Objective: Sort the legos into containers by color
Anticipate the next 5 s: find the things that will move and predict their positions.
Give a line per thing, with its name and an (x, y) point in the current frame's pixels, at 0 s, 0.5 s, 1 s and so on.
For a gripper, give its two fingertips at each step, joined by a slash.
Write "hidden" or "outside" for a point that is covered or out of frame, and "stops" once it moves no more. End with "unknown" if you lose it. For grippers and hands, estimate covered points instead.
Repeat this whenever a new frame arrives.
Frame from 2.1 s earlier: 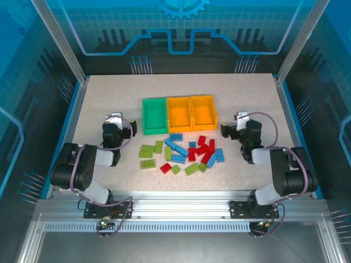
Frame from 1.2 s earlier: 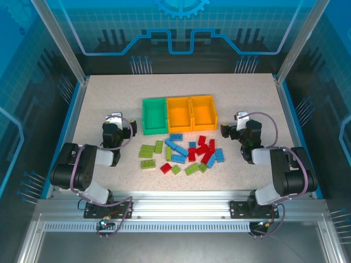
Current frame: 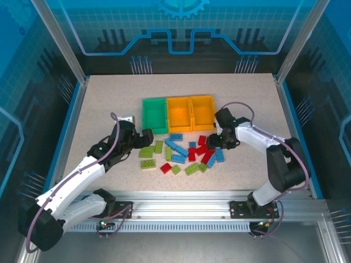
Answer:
red lego brick: (212, 145) (213, 145) (213, 137) (206, 112) (198, 112) stops
robot's left gripper: (129, 136)/(148, 133) (129, 137)/(148, 134) (131, 140)/(151, 137) (149, 142)/(168, 144) (148, 144)/(168, 145) (136, 159)/(155, 157) (140, 164)/(157, 162) (141, 162)/(153, 159) (140, 128)/(152, 125) (146, 113)/(158, 110) (148, 114)/(163, 111)
robot's right gripper: (211, 147)/(223, 146) (211, 144)/(218, 144) (211, 134)/(215, 134) (204, 108)/(208, 109) (199, 106)/(208, 108) (205, 116)/(219, 119) (214, 121)/(228, 124) (215, 123)/(230, 126) (201, 135)/(215, 138) (196, 139)/(209, 142) (199, 137)/(206, 139)

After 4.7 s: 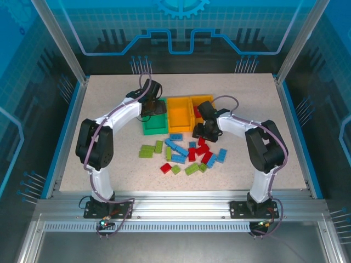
red lego brick: (202, 141) (203, 134) (204, 122) (205, 108) (204, 110) (201, 115) (201, 122) (201, 122) (201, 122) hidden hidden
green lego brick: (168, 153) (168, 153) (168, 153) (168, 153) (168, 153) (168, 153) (168, 153) (168, 153) (168, 153) (162, 135) (156, 117)
robot's left gripper: (148, 112)/(161, 110) (147, 114)/(164, 111) (137, 128)/(156, 125) (135, 146)/(154, 144) (143, 148)/(161, 147) (159, 153)/(175, 153) (164, 154)/(175, 153) (165, 153)/(173, 152) (166, 151)/(171, 151) (159, 128)/(164, 128) (152, 108)/(157, 107)
robot's right gripper: (197, 137)/(207, 139) (200, 137)/(205, 138) (204, 113)/(209, 114) (202, 104)/(207, 105) (201, 107)/(208, 108) (199, 106)/(209, 108) (202, 107)/(214, 110) (214, 126)/(227, 129) (217, 132)/(231, 134) (212, 145)/(226, 146) (198, 150)/(212, 148)

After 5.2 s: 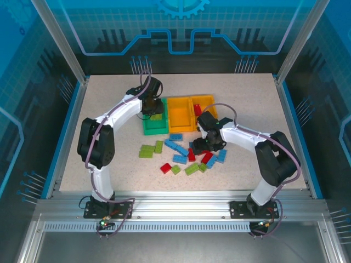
red lego brick: (202, 150) hidden hidden hidden (206, 111) (205, 111) (206, 113) (206, 116) stops
green lego brick: (154, 110) (155, 116) (157, 122) (157, 123) (157, 123) (158, 124) (158, 124) (158, 124) hidden hidden hidden
robot's left gripper: (154, 111)/(159, 110) (151, 113)/(162, 111) (143, 121)/(155, 118) (136, 141)/(153, 138) (135, 150)/(152, 147) (137, 151)/(154, 149) (139, 152)/(155, 150) (138, 156)/(153, 154) (139, 156)/(151, 154) (140, 153)/(151, 151) (145, 118)/(156, 116)
robot's right gripper: (197, 151)/(211, 148) (196, 154)/(209, 149) (198, 149)/(208, 146) (203, 116)/(214, 116) (201, 110)/(211, 112) (198, 109)/(210, 112) (197, 110)/(209, 113) (200, 104)/(213, 107) (208, 114)/(221, 117) (214, 129)/(228, 132) (214, 144)/(228, 148)

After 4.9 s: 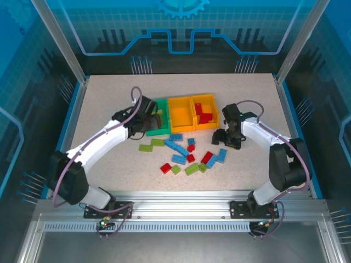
blue lego brick: (222, 156) (222, 156) (222, 156) (218, 148) (198, 116) (184, 112) (178, 115) stops
robot's left gripper: (144, 124)/(156, 122) (149, 119)/(161, 117) (149, 118)/(164, 115) (144, 119)/(163, 115) (133, 139)/(152, 135) (135, 147)/(153, 143) (142, 162)/(161, 158) (153, 167)/(172, 169) (158, 161)/(171, 172) (160, 164)/(168, 175) (161, 164)/(168, 174)
robot's right gripper: (216, 144)/(229, 147) (214, 147)/(227, 151) (216, 152)/(227, 155) (220, 148)/(225, 149) (192, 109)/(197, 110) (181, 107)/(187, 108) (177, 108)/(187, 111) (184, 110)/(195, 112) (201, 111)/(213, 114) (203, 114)/(215, 117) (209, 114)/(221, 118)

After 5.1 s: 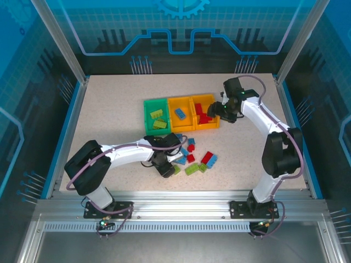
blue lego brick: (212, 161) (212, 161) (212, 161) (212, 161) (212, 161) (212, 161) (212, 157) (200, 131) (192, 121) (187, 121) (181, 121)
robot's left gripper: (162, 165)/(168, 173) (163, 165)/(167, 170) (168, 146)/(173, 150) (201, 111)/(208, 114) (199, 111)/(209, 114) (185, 108)/(204, 111) (167, 116)/(186, 118) (159, 120)/(178, 120) (149, 133)/(168, 132) (146, 137)/(166, 135) (145, 142)/(164, 140)
robot's right gripper: (210, 116)/(222, 119) (216, 123)/(228, 127) (217, 132)/(229, 136) (216, 145)/(228, 149) (209, 155)/(220, 159) (210, 159)/(217, 161) (213, 155)/(218, 156) (204, 133)/(209, 134) (183, 108)/(187, 109) (177, 105)/(188, 109) (204, 147)/(217, 147)

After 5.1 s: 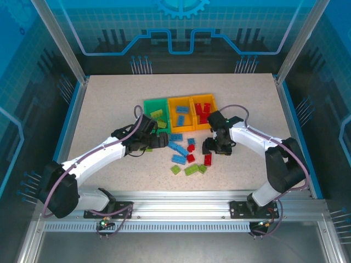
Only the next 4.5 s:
red lego brick: (208, 159) (208, 159) (211, 157) (209, 111) (205, 110) (202, 118) stops
robot's left gripper: (145, 142)/(164, 140) (145, 142)/(164, 140) (144, 143)/(163, 141) (144, 143)/(163, 141) (163, 148)/(180, 156) (180, 159)/(191, 173) (187, 163)/(195, 176) (190, 162)/(197, 175) (191, 165)/(196, 173) (191, 164)/(195, 171)
robot's right gripper: (207, 153)/(220, 154) (203, 156)/(215, 157) (207, 156)/(213, 156) (206, 109)/(211, 110) (201, 106)/(207, 108) (197, 106)/(209, 109) (207, 106)/(219, 111) (217, 111)/(230, 116) (219, 112)/(232, 117) (220, 113)/(233, 119)

